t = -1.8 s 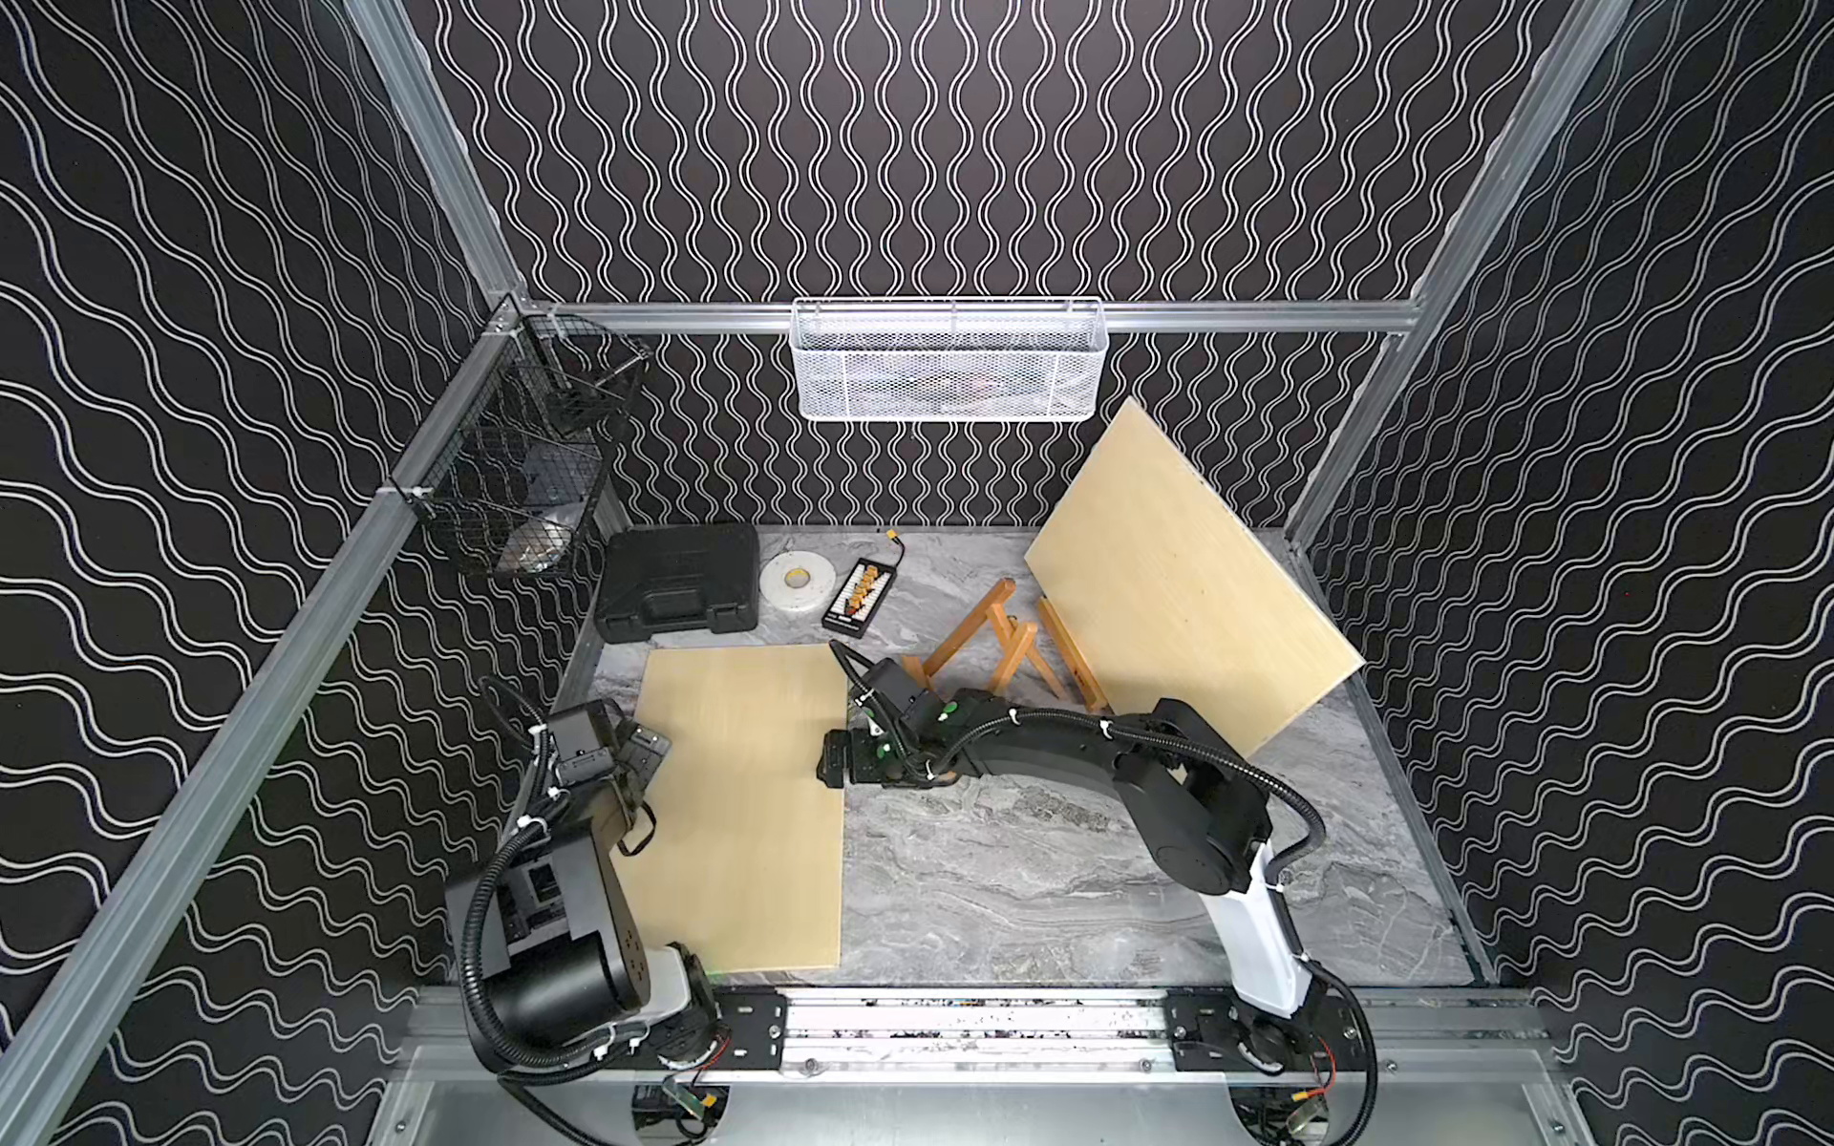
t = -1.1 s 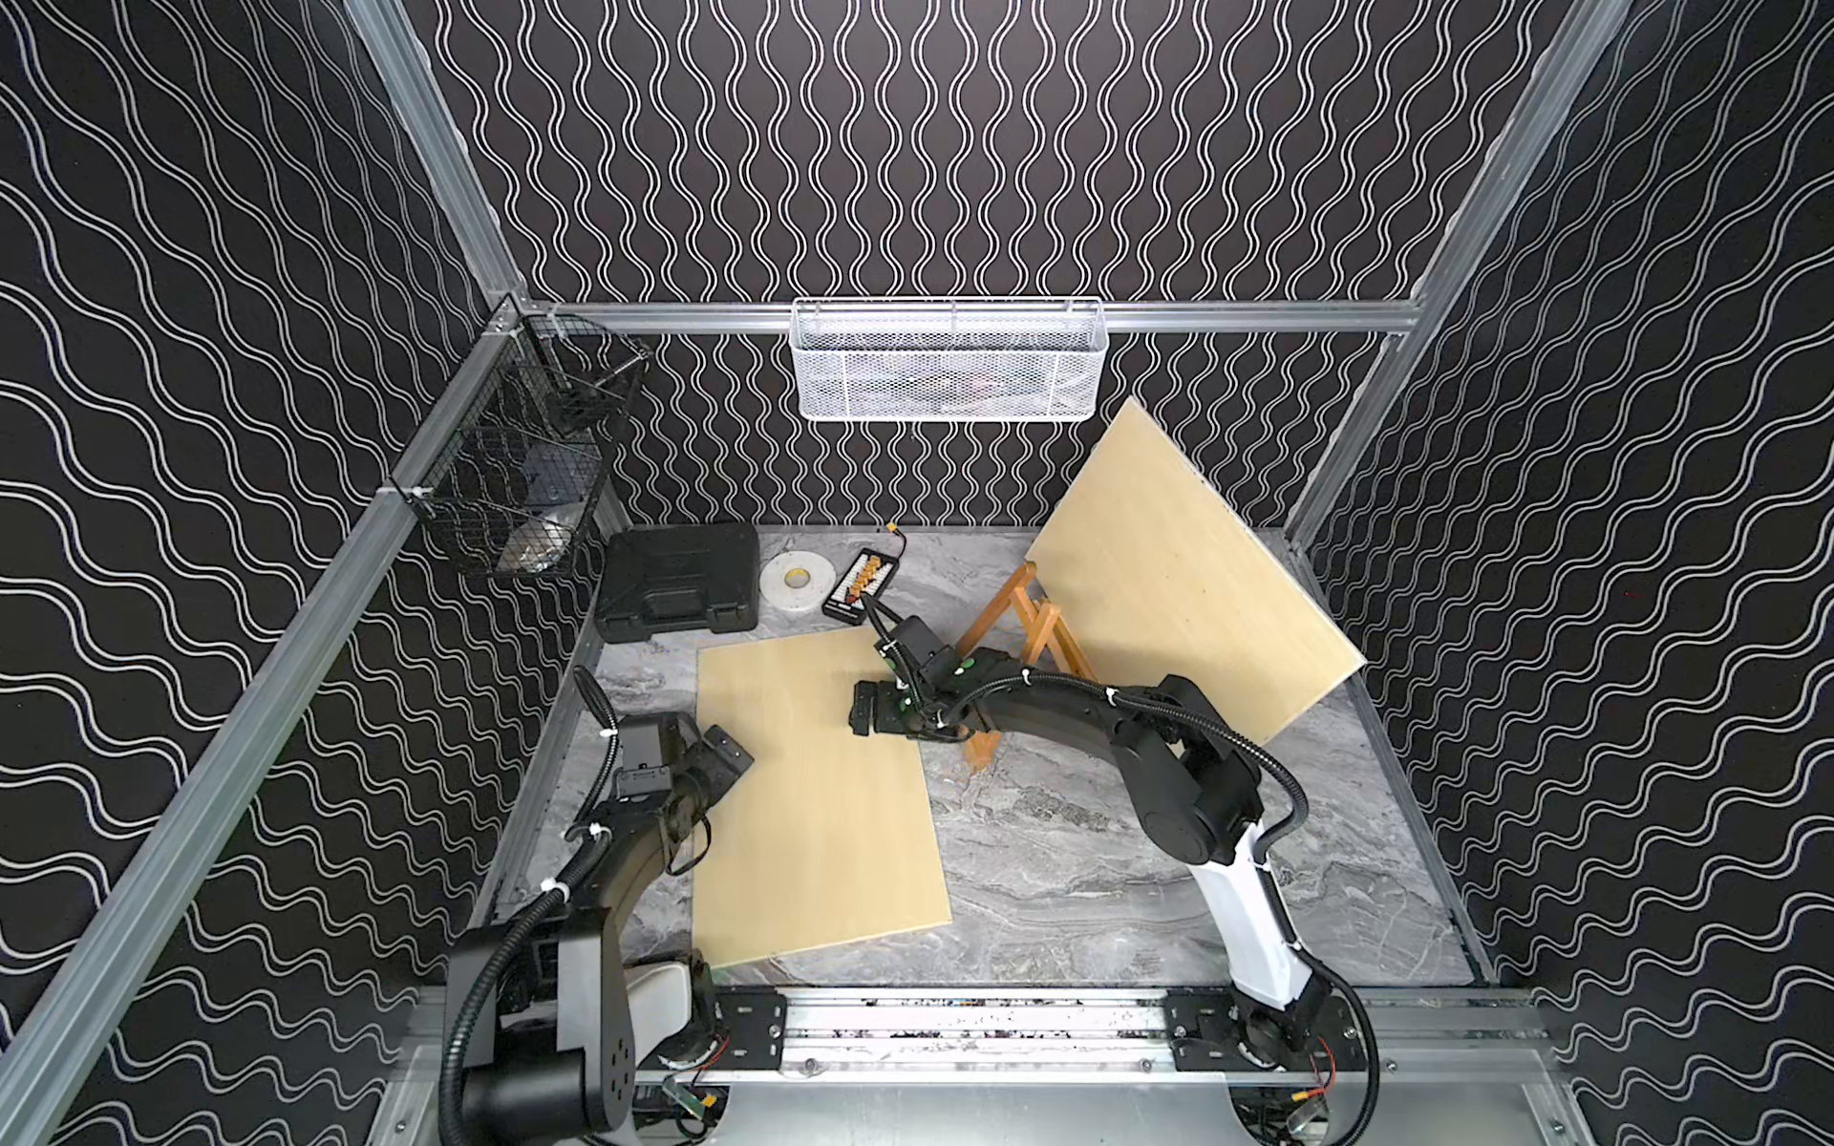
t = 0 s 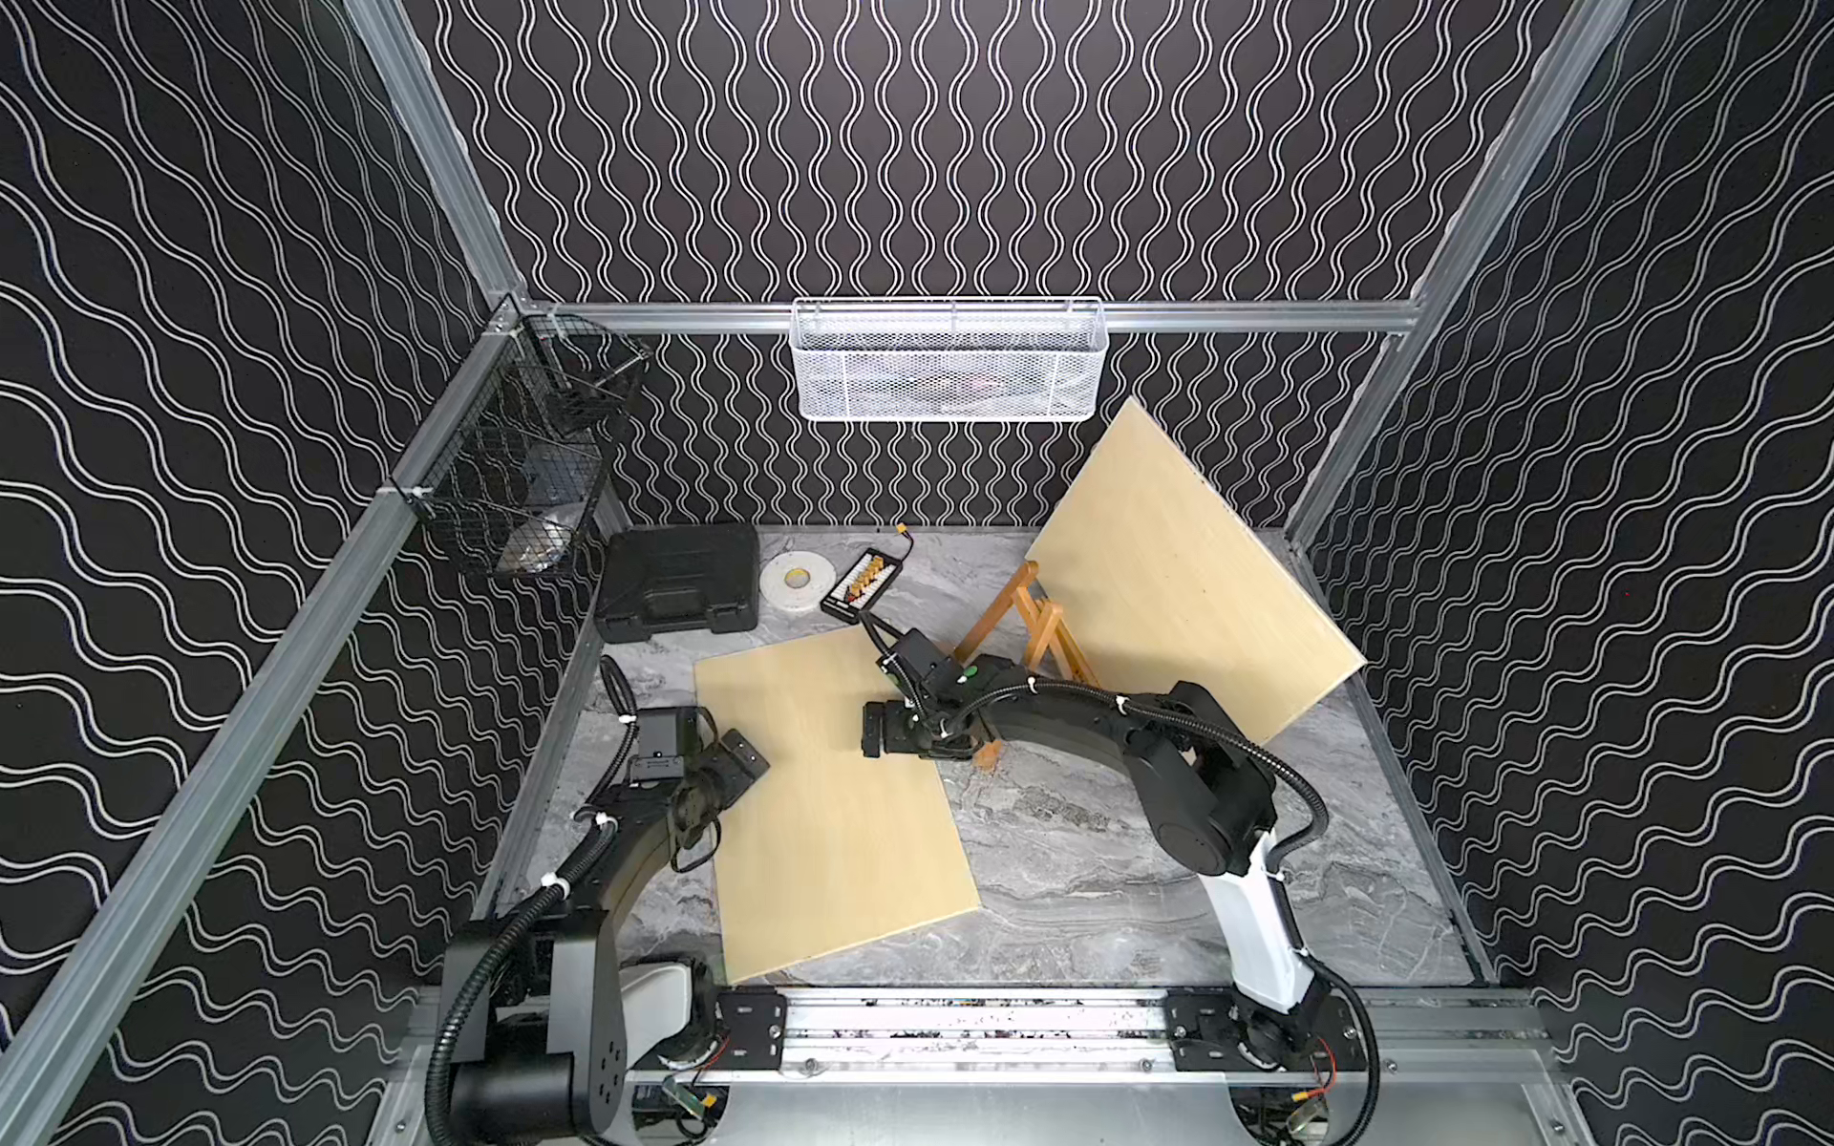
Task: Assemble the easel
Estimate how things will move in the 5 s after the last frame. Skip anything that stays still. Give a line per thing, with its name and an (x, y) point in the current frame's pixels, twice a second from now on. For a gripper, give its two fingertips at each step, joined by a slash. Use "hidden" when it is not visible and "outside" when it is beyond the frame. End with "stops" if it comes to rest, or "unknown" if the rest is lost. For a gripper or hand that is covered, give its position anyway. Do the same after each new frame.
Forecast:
robot's left gripper: (712, 815)/(762, 764) (724, 830)/(778, 780) (758, 806)/(807, 758) (700, 827)/(759, 778) (689, 826)/(744, 775) (716, 786)/(762, 740) (721, 802)/(766, 751) stops
robot's right gripper: (863, 749)/(929, 752) (870, 747)/(935, 750) (861, 744)/(925, 750) (872, 760)/(938, 769) (861, 758)/(926, 768) (867, 777)/(934, 790) (876, 767)/(942, 784) (876, 749)/(942, 765) (906, 783)/(974, 796) (890, 781)/(958, 796) (881, 768)/(949, 785)

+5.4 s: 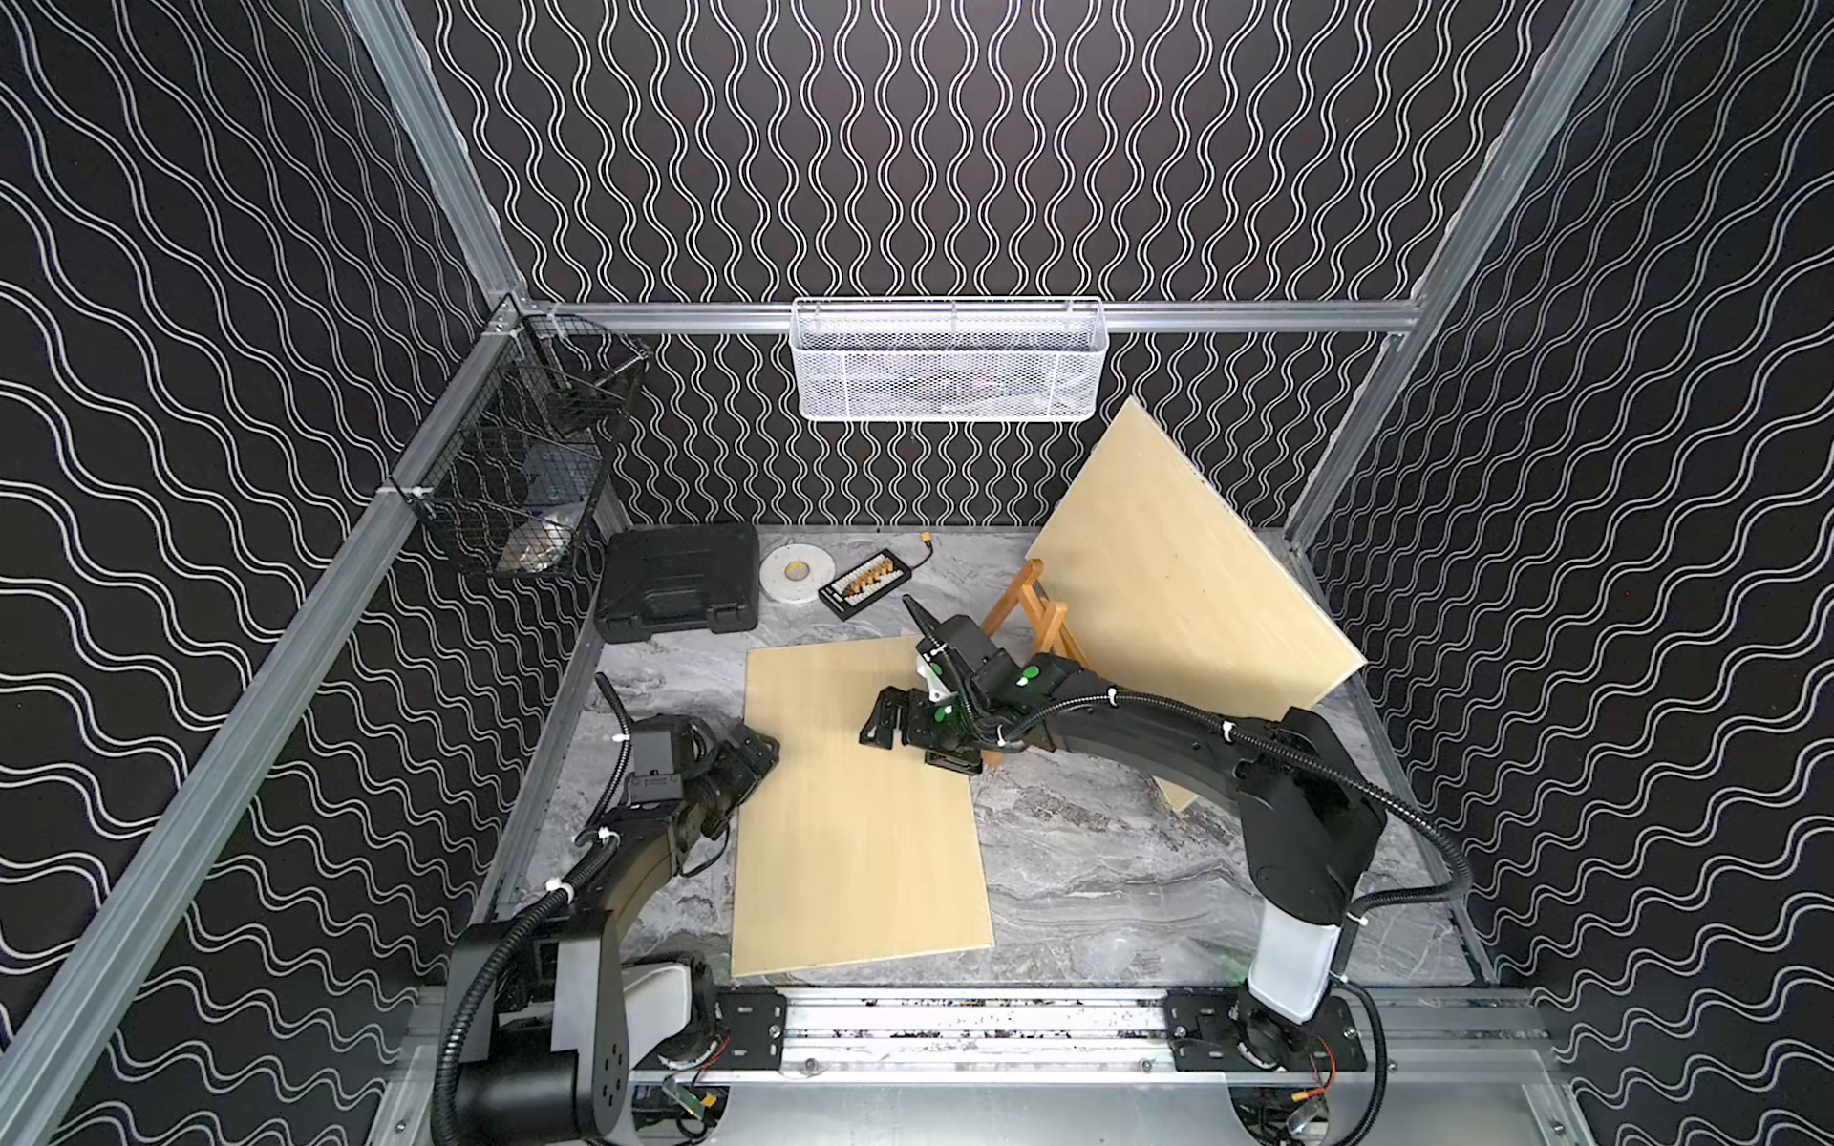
robot's right gripper: (863, 738)/(926, 758) (909, 780)/(977, 795) (891, 770)/(958, 786) (851, 743)/(913, 765) (899, 768)/(966, 785) (900, 770)/(967, 786) (903, 769)/(969, 787) (882, 746)/(944, 770) (857, 731)/(915, 760) (906, 759)/(971, 784) (908, 763)/(973, 783)

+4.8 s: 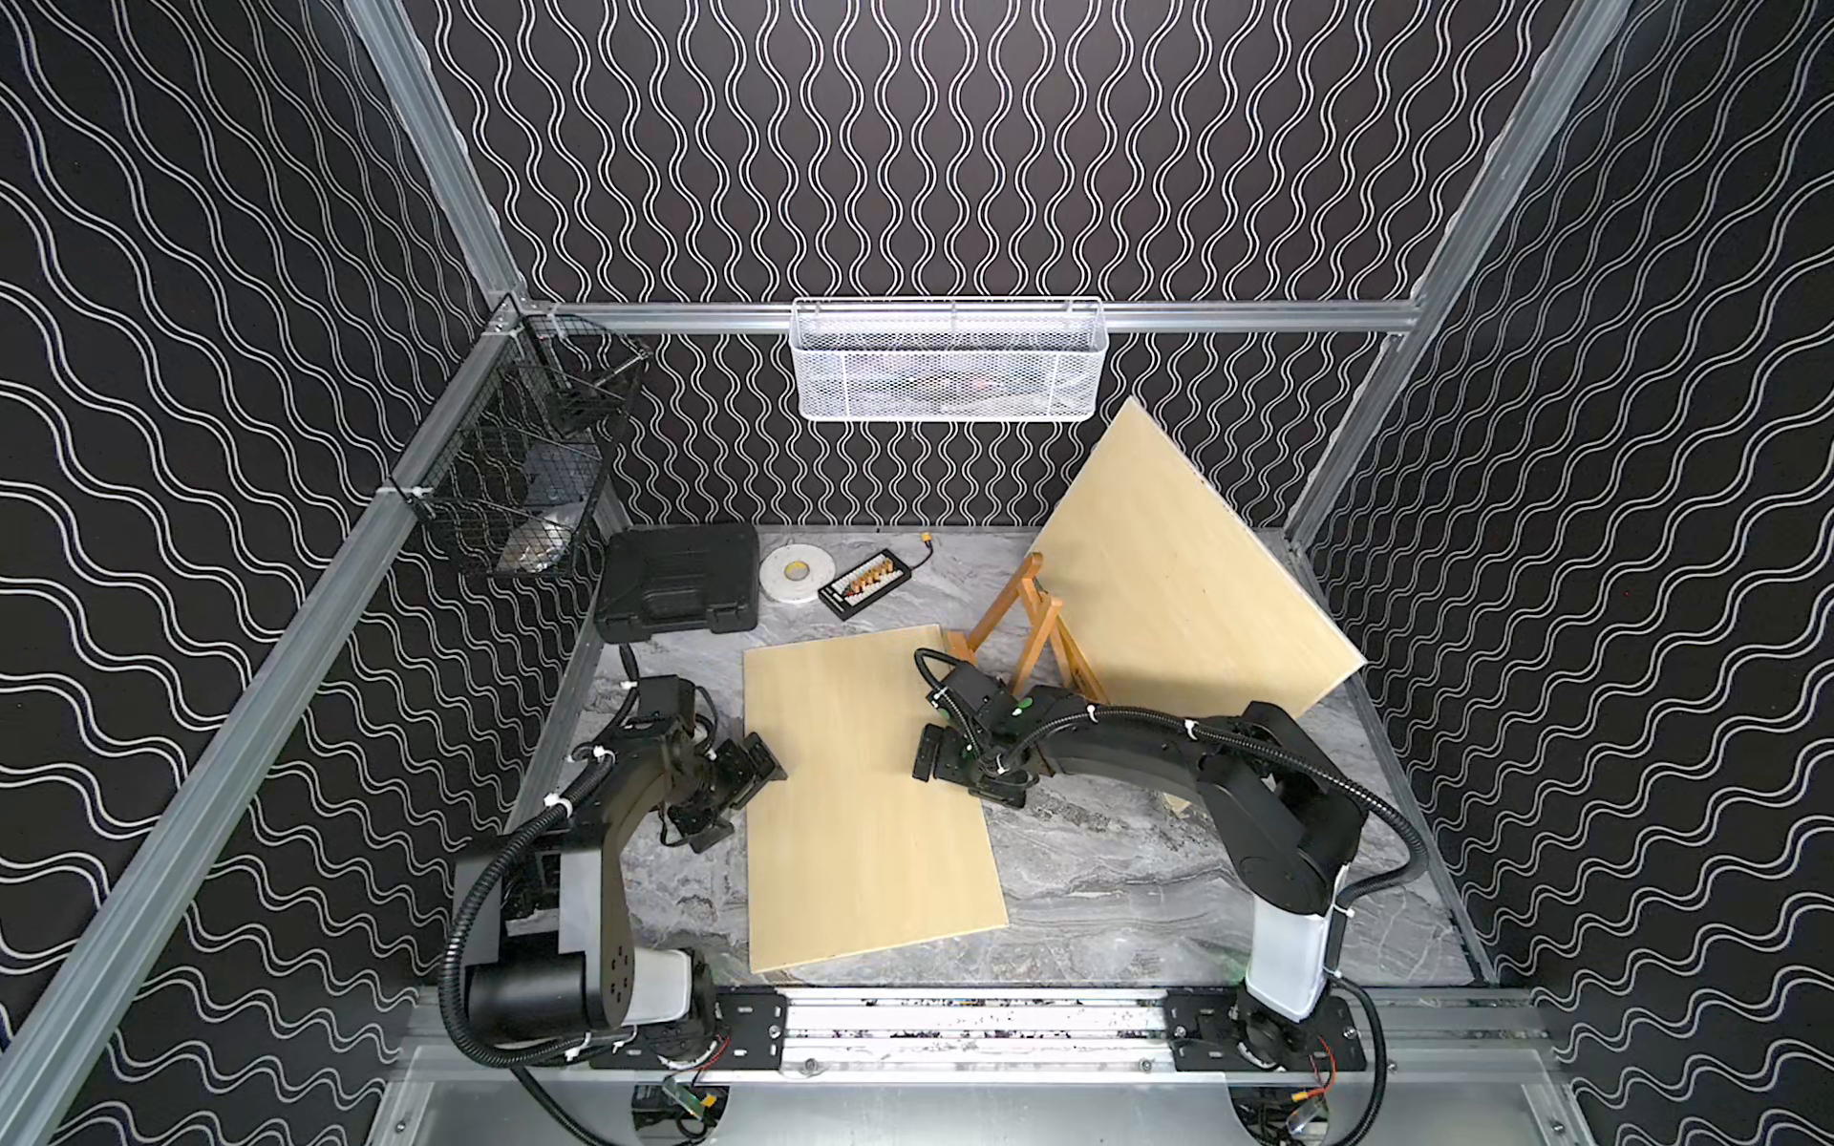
light plywood board: (863, 791) (857, 788) (854, 786) (855, 787) (860, 782) (866, 779) (871, 773) (869, 761) (863, 749) (873, 735) (924, 698)
robot's left gripper: (732, 827)/(784, 776) (747, 832)/(795, 779) (739, 832)/(786, 777) (739, 831)/(784, 776) (747, 823)/(789, 769) (753, 819)/(795, 765) (759, 818)/(799, 763) (767, 816)/(805, 761) (773, 814)/(810, 760) (775, 820)/(812, 765) (761, 802)/(804, 749)
robot's right gripper: (921, 769)/(987, 790) (901, 759)/(965, 780) (895, 748)/(958, 772) (899, 757)/(961, 783) (912, 753)/(971, 782) (924, 753)/(979, 785) (918, 746)/(971, 779) (905, 728)/(951, 754) (911, 715)/(933, 723) (913, 711)/(918, 713) (959, 673)/(965, 674)

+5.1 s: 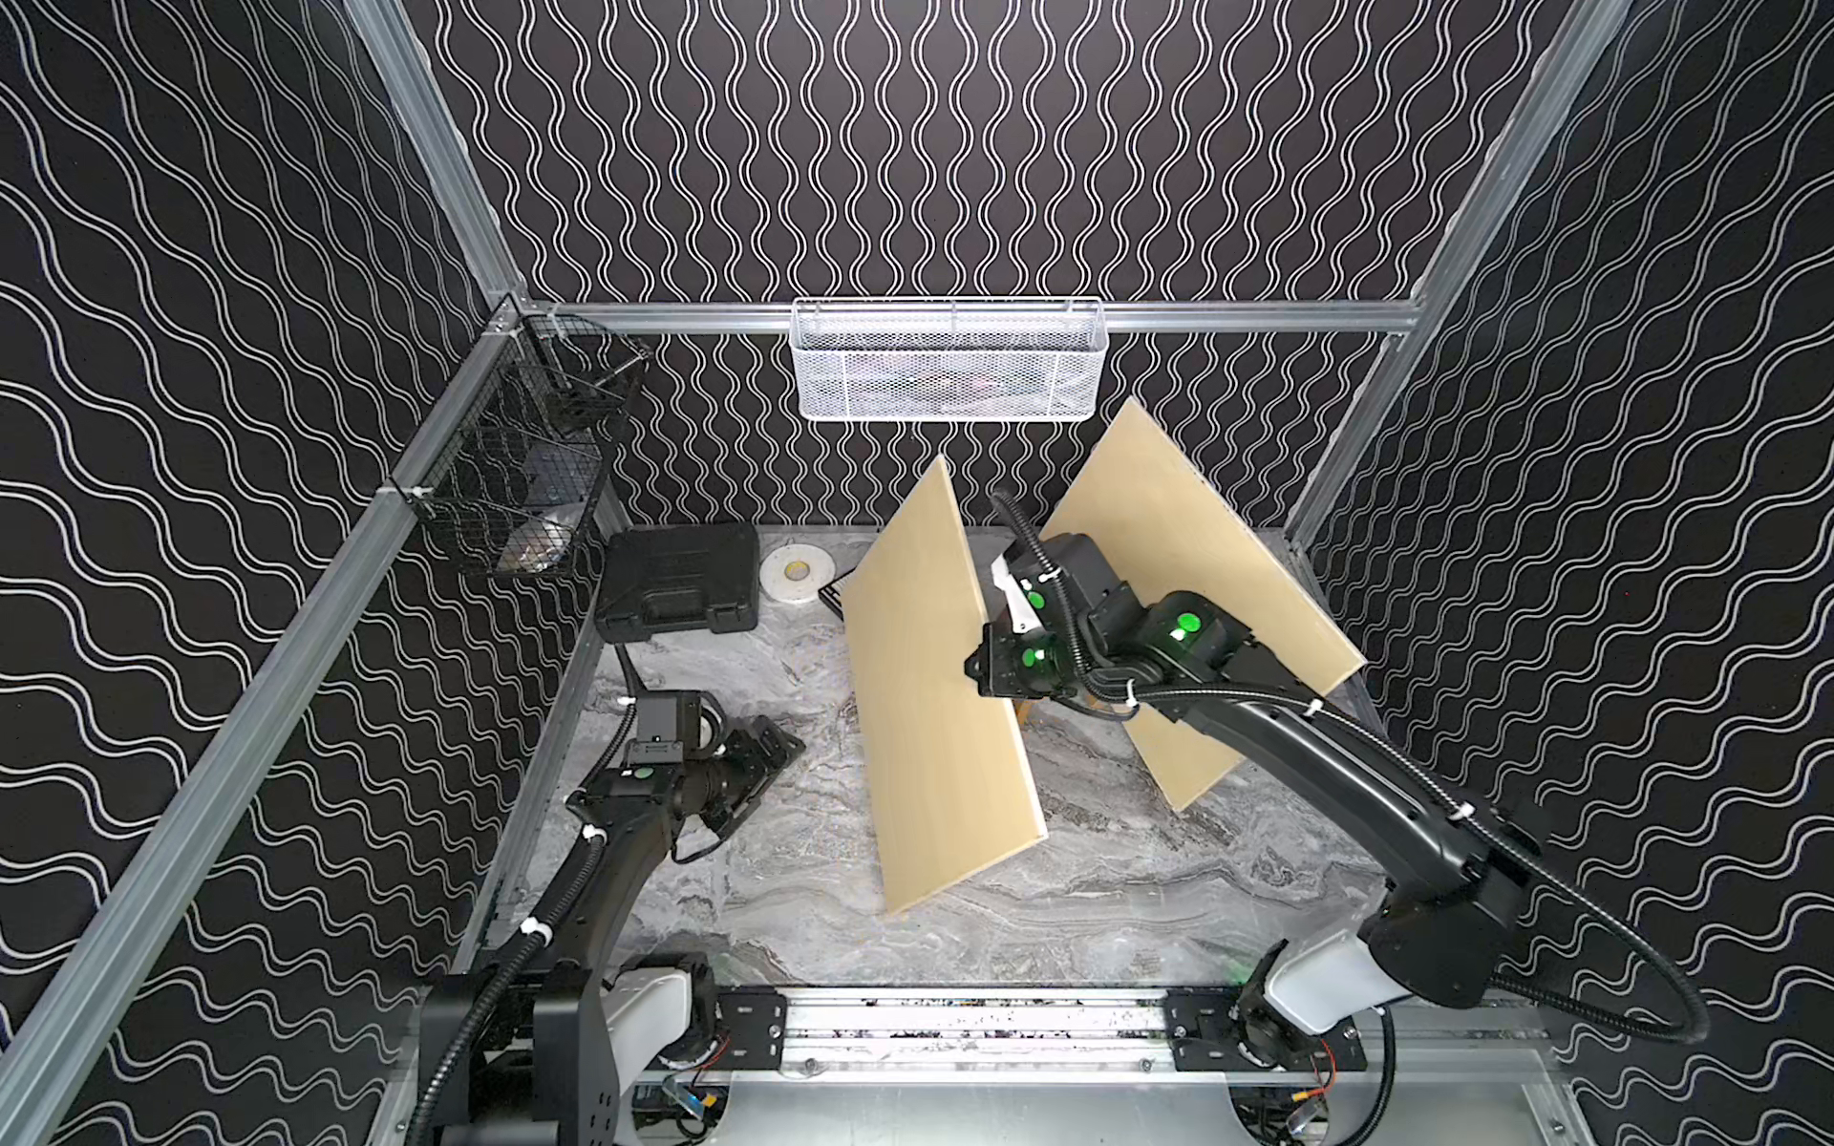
light plywood board: (931, 693) (1002, 651) (1057, 663) (1050, 672) (1041, 673) (1029, 673) (1016, 672) (1025, 658) (1001, 634) stops
small wooden easel: (1029, 645) (1029, 645) (1029, 645) (1029, 645) (1021, 645) (1006, 644) (992, 642) stops
robot's left gripper: (759, 797)/(803, 745) (784, 780)/(837, 741) (813, 770)/(871, 742) (817, 773)/(877, 746) (817, 772)/(877, 745) (815, 771)/(875, 744) (814, 768)/(874, 741) stops
robot's right gripper: (969, 666)/(975, 666) (1050, 619)/(1057, 619) (1071, 617)/(1078, 616) (1061, 621)/(1068, 620) (1063, 628)/(1069, 628) (1061, 628)/(1068, 629) (1051, 632)/(1057, 633) (1056, 609)/(1062, 610) (1033, 590)/(1039, 591) stops

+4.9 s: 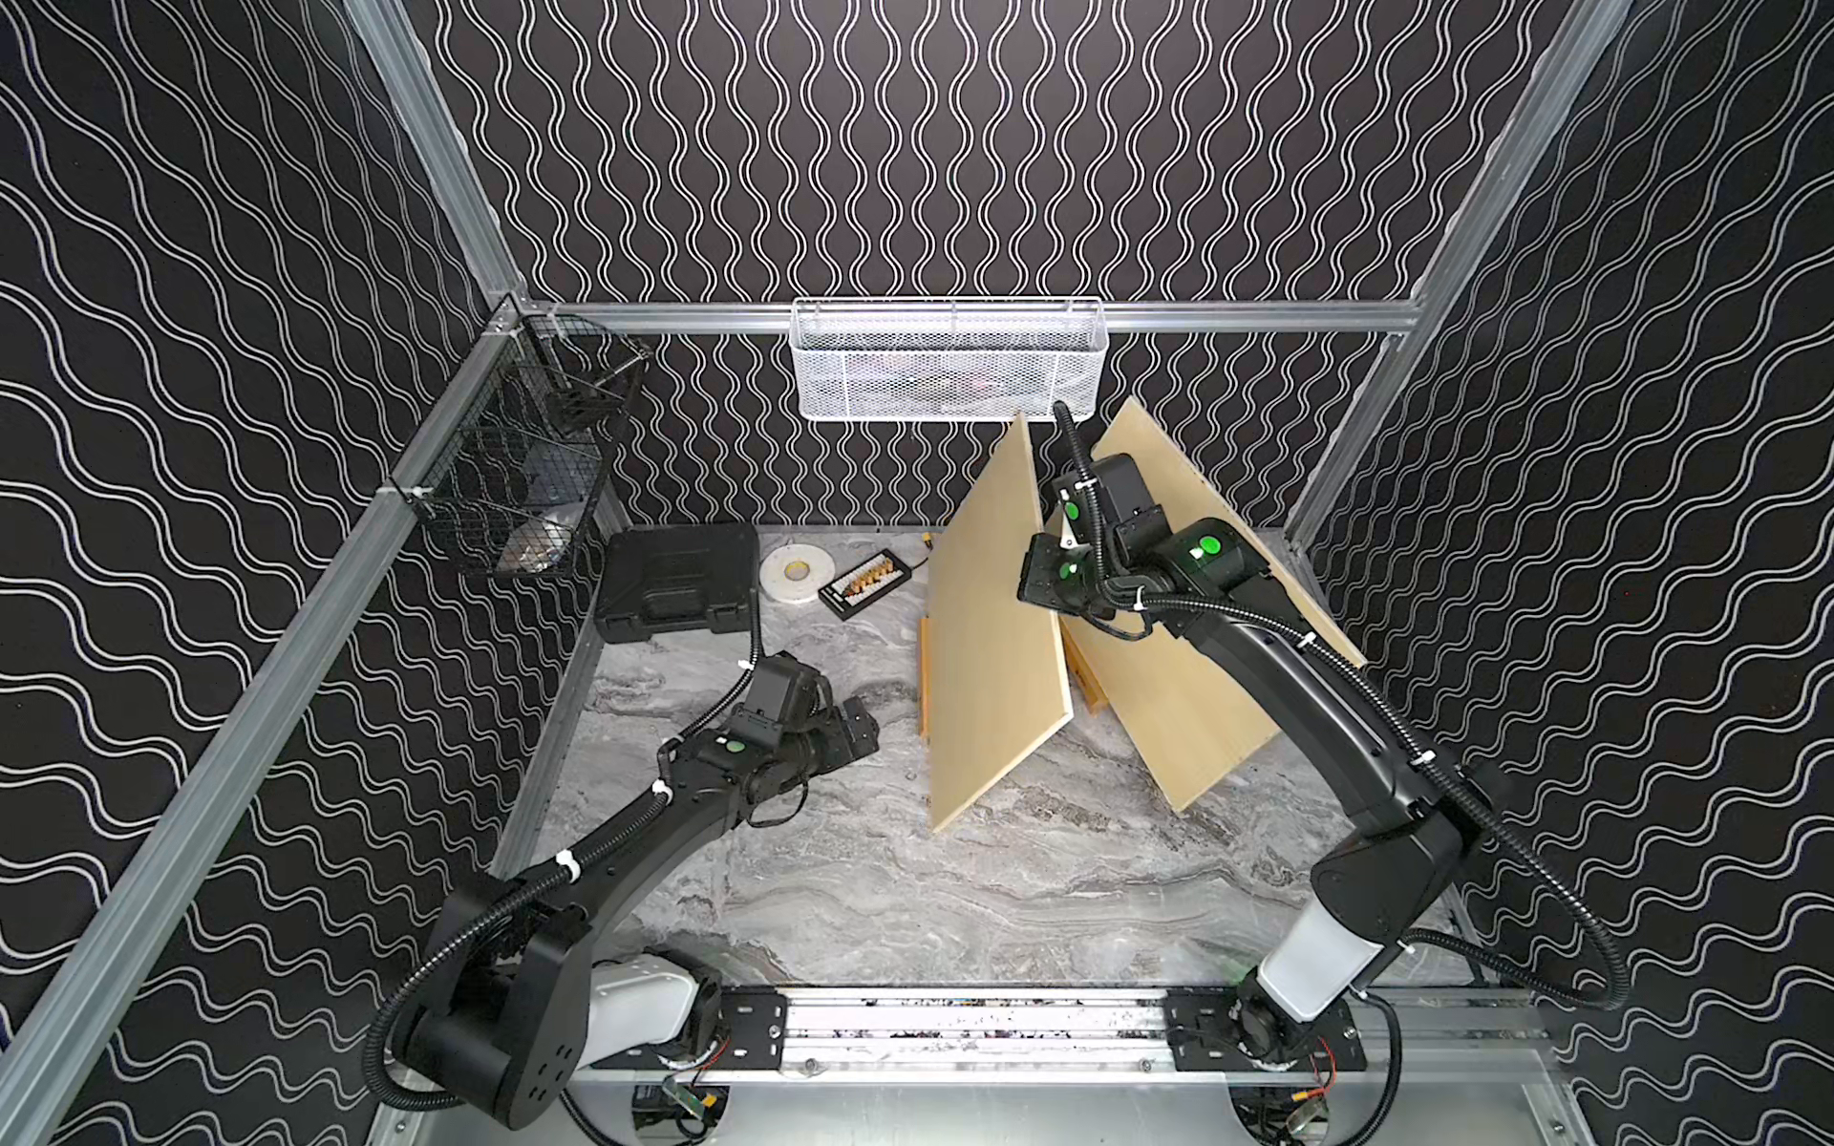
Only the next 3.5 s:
robot's left gripper: (815, 754)/(876, 727) (814, 754)/(875, 726) (814, 754)/(875, 726) (800, 703)/(865, 677) (730, 663)/(799, 636) (694, 685)/(765, 670) (720, 688)/(789, 689) (730, 688)/(798, 692)
robot's right gripper: (1028, 578)/(1033, 579) (1023, 578)/(1033, 581) (1011, 569)/(1045, 581) (1070, 473)/(1147, 504) (1394, 528)/(1457, 595) (1327, 679)/(1379, 736) (1212, 682)/(1271, 712) (1178, 686)/(1242, 702)

